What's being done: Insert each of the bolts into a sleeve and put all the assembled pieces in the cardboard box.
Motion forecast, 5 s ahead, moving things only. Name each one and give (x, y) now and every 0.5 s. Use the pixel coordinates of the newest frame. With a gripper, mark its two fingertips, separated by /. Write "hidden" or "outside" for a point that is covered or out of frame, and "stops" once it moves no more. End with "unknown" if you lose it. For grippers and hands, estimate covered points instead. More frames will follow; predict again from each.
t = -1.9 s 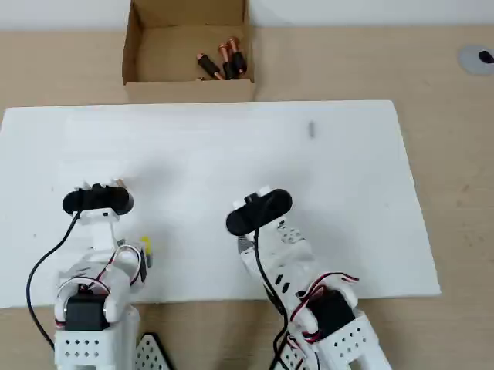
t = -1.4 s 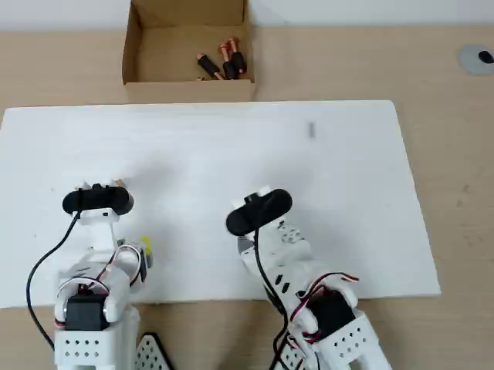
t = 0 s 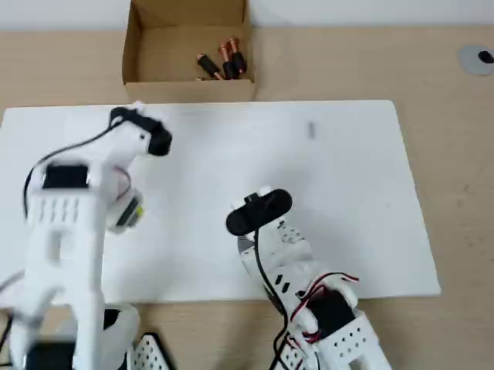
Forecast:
left gripper: (119, 189)/(134, 209) (105, 188)/(124, 202) (103, 189)/(121, 202) (95, 193)/(113, 209) (88, 184)/(103, 200) (92, 181)/(107, 198) (99, 186)/(113, 202) (103, 188)/(112, 199) (106, 187)/(112, 194) (106, 175)/(112, 183) (112, 163)/(119, 169)

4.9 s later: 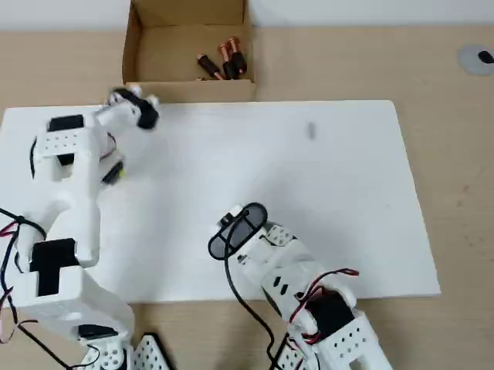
copper bolt: hidden hidden (156, 160) (154, 196) (154, 200) (169, 187) (168, 186) (169, 193) (181, 199) (182, 205) (182, 209)
black sleeve: hidden hidden (220, 191) (196, 204) (184, 216) (184, 217) (184, 214) (183, 213) (187, 210) (185, 210) (183, 209)
left gripper: (107, 166)/(113, 173) (134, 147)/(144, 151) (145, 149)/(161, 150) (134, 179)/(156, 179) (134, 185)/(157, 184) (149, 170)/(171, 168) (146, 169)/(169, 168) (146, 178)/(170, 177) (160, 186)/(181, 185) (154, 181)/(183, 182) (150, 182)/(185, 184)
right gripper: (242, 229)/(252, 221) (231, 205)/(243, 195) (213, 196)/(227, 185) (187, 211)/(203, 199) (175, 224)/(191, 209) (177, 224)/(192, 209) (175, 222)/(191, 206) (175, 221)/(191, 204) (179, 218)/(193, 201) stops

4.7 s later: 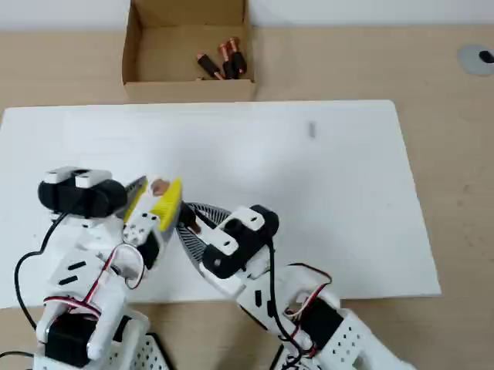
copper bolt: (178, 208) (184, 209) (190, 209) (197, 198) (215, 156) (216, 68) (214, 24) (221, 14) (227, 21) (231, 29) (233, 31)
black sleeve: (182, 211) (183, 207) (184, 202) (191, 191) (211, 150) (214, 64) (212, 20) (220, 10) (226, 18) (231, 26) (232, 29)
left gripper: (145, 177)/(180, 178) (154, 185)/(189, 189) (162, 193)/(199, 199) (151, 193)/(191, 200) (124, 190)/(168, 200) (110, 185)/(155, 189) (120, 184)/(162, 186) (123, 185)/(165, 186) (125, 185)/(166, 185) (128, 184)/(169, 183) (128, 183)/(170, 183)
right gripper: (176, 219)/(190, 203) (178, 215)/(191, 200) (180, 211)/(193, 196) (186, 200)/(200, 185) (204, 158)/(220, 145) (205, 72)/(222, 62) (204, 28)/(221, 20) (211, 17)/(228, 10) (219, 22)/(235, 16) (223, 30)/(239, 25) (224, 33)/(241, 27)

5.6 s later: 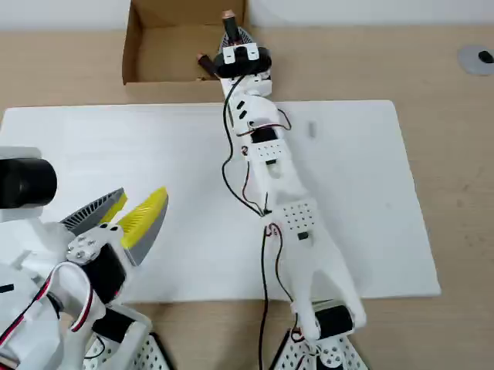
copper bolt: (233, 32) (234, 32) hidden hidden hidden (231, 71) stops
black sleeve: (232, 29) (233, 30) hidden hidden hidden (230, 69) stops
copper bolt with black sleeve: (210, 67) (210, 67) (206, 69) (202, 70) stops
left gripper: (123, 187)/(165, 187) (123, 187)/(165, 187) (126, 191)/(167, 191) (129, 196)/(168, 195) (126, 201)/(156, 200) (121, 209)/(135, 207) (123, 219)/(130, 220) (121, 230)/(127, 232) stops
right gripper: (225, 33)/(241, 27) (225, 34)/(242, 29) (224, 40)/(243, 36) (224, 46)/(245, 43) (254, 58)/(277, 55) (312, 109)/(333, 107) (325, 180)/(341, 178) (315, 210)/(326, 210) (311, 220)/(320, 220) stops

